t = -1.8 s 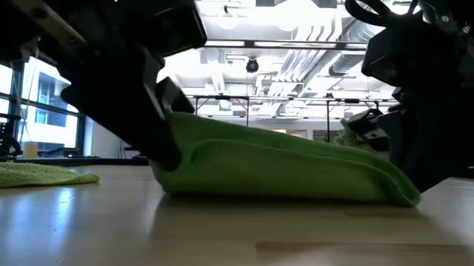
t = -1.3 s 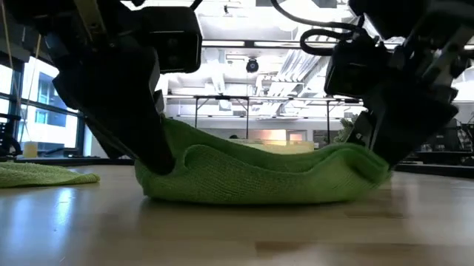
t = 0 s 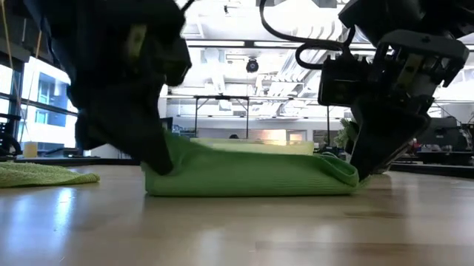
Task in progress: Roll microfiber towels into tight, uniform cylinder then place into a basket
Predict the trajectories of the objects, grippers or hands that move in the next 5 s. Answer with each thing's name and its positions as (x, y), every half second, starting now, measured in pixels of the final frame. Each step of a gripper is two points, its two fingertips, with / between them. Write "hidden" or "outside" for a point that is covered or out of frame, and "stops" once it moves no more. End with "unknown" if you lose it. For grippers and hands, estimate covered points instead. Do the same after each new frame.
green microfiber towel: (250, 171) (256, 174) (256, 174) (247, 178) (250, 178) (250, 178) (250, 179) (251, 177) (249, 175) (249, 177) (251, 181)
robot's left gripper: (164, 160)/(164, 160) (161, 178)/(162, 178) (164, 178)/(164, 178) (164, 178)/(164, 178) (165, 178)/(165, 178) (165, 178)/(165, 178) (169, 176)/(169, 176) (178, 170)/(178, 170) (148, 164)/(149, 160) (247, 102)/(249, 96) (199, 171)/(198, 176)
robot's right gripper: (352, 182)/(352, 182) (371, 146)/(362, 156) (330, 75)/(314, 92) (328, 172)/(317, 173) (332, 150)/(323, 152) (324, 146)/(315, 145) (332, 163)/(318, 159) (355, 190)/(338, 183) (356, 192)/(340, 185) stops

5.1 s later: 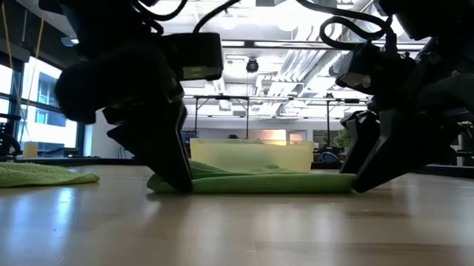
green microfiber towel: (252, 182) (249, 180) (251, 180) (252, 183) (251, 183) (252, 182) (253, 182) (247, 175) (209, 180) stops
robot's left gripper: (186, 177)/(184, 181) (199, 118)/(193, 116) (200, 140)/(186, 147) (191, 181)/(171, 195) (178, 191)/(177, 191) (172, 191)/(172, 191) (157, 177)/(157, 176) (144, 154)/(145, 153) (119, 175)/(120, 175) (107, 192)/(107, 192) (106, 193)/(107, 193)
robot's right gripper: (358, 193)/(343, 187) (357, 192)/(343, 186) (359, 192)/(344, 187) (360, 192)/(344, 187) (361, 193)/(345, 187) (388, 195)/(387, 195) (382, 181)/(382, 181) (380, 179)/(380, 179) (333, 200)/(333, 200) (335, 150)/(321, 159) (328, 164)/(292, 150)

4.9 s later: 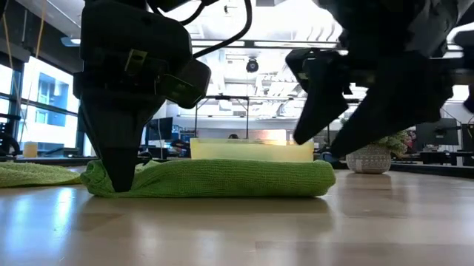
green microfiber towel: (209, 178) (202, 182) (186, 173) (179, 173) (170, 179) (171, 180) (172, 181) (157, 181) (150, 174) (150, 174) (162, 183)
robot's left gripper: (106, 193)/(106, 193) (105, 191)/(106, 190) (85, 153)/(84, 153) (90, 161)/(91, 161) (81, 193)/(81, 193) (82, 193)/(82, 193) (79, 194)/(79, 194) (69, 167)/(69, 166) (63, 135)/(53, 134) (95, 105)/(74, 99) (102, 166)/(63, 184)
robot's right gripper: (330, 152)/(297, 140) (321, 212)/(293, 195) (320, 202)/(319, 202) (279, 194)/(279, 194) (278, 187)/(274, 190) (319, 128)/(290, 126) (288, 198)/(270, 185) (295, 206)/(275, 192) (298, 209)/(279, 198) stops

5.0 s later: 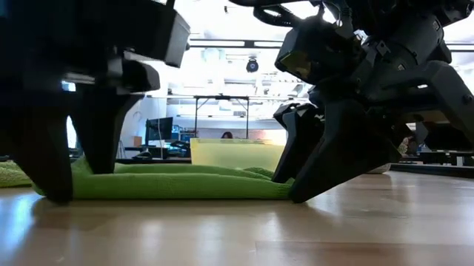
green microfiber towel: (163, 183) (159, 185) (172, 189) (164, 191) (157, 193) (161, 189) (166, 185) (159, 186) (149, 189) (143, 188) (140, 183)
robot's left gripper: (101, 169)/(61, 187) (71, 191)/(63, 195) (52, 175)/(48, 173) outside (17, 191)/(18, 189) (10, 210)/(9, 209) (19, 212)/(18, 211) (11, 214)/(10, 213) (12, 195)/(10, 193) (50, 145)/(46, 144) (46, 140)/(30, 134)
robot's right gripper: (298, 209)/(280, 200) (291, 206)/(284, 203) (342, 188)/(341, 188) (301, 138)/(301, 139) (284, 177)/(284, 177) (305, 116)/(295, 133) (312, 109)/(280, 108) (306, 206)/(273, 184) (314, 216)/(300, 207) (310, 215)/(304, 211) (311, 216)/(305, 212)

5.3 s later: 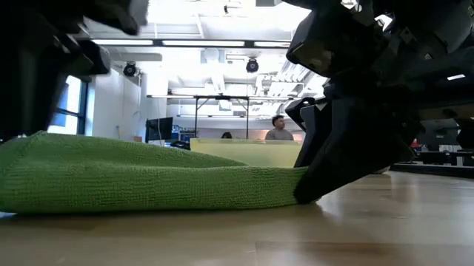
green microfiber towel: (138, 180) (136, 177) (152, 173) (163, 171) (165, 174) (164, 175) (162, 174) (159, 172) (155, 174) (149, 168) (148, 166)
lime green microfiber towel: hidden hidden (35, 177) (35, 177) (35, 178) (32, 179) (27, 181) (22, 183) (20, 184) stops
robot's left gripper: (36, 126)/(16, 123) outside (103, 38)/(101, 35) (139, 63)/(131, 52) (108, 139)/(77, 140) (103, 178)/(78, 184) (72, 178)/(71, 177) (54, 159)/(54, 157) (51, 167)/(52, 164) (35, 188)/(36, 186) (35, 189)/(37, 187)
robot's right gripper: (311, 216)/(305, 212) (305, 213)/(300, 209) (267, 196)/(266, 195) (260, 193)/(260, 191) (259, 192)/(259, 191) (259, 192)/(258, 190) (266, 198)/(265, 197) (277, 182)/(277, 183) (279, 194)/(280, 196) (264, 147)/(259, 160) (270, 128)/(248, 122)

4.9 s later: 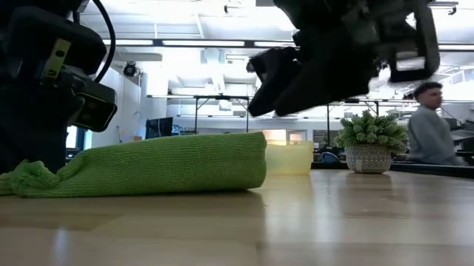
green microfiber towel: (148, 166) (146, 167) (140, 169) (136, 175) (132, 172) (128, 166) (126, 163) (130, 172) (134, 178) (123, 176) (125, 173)
robot's left gripper: (35, 189)/(37, 187) (37, 188)/(39, 186) (39, 187)/(40, 185) (41, 186)/(43, 182) (25, 134)/(20, 113) (15, 137)/(9, 129) outside (93, 139)/(55, 137) (66, 192)/(32, 194) (28, 179)/(21, 178) (7, 164)/(6, 161)
robot's right gripper: (275, 110)/(252, 111) (249, 156)/(233, 143) (243, 158)/(226, 142) (251, 192)/(238, 178) (251, 191)/(251, 190) (252, 193)/(252, 192) (251, 193)/(250, 193) (251, 194)/(251, 194) (250, 193)/(250, 193) (257, 196)/(257, 196) (264, 181)/(264, 181)

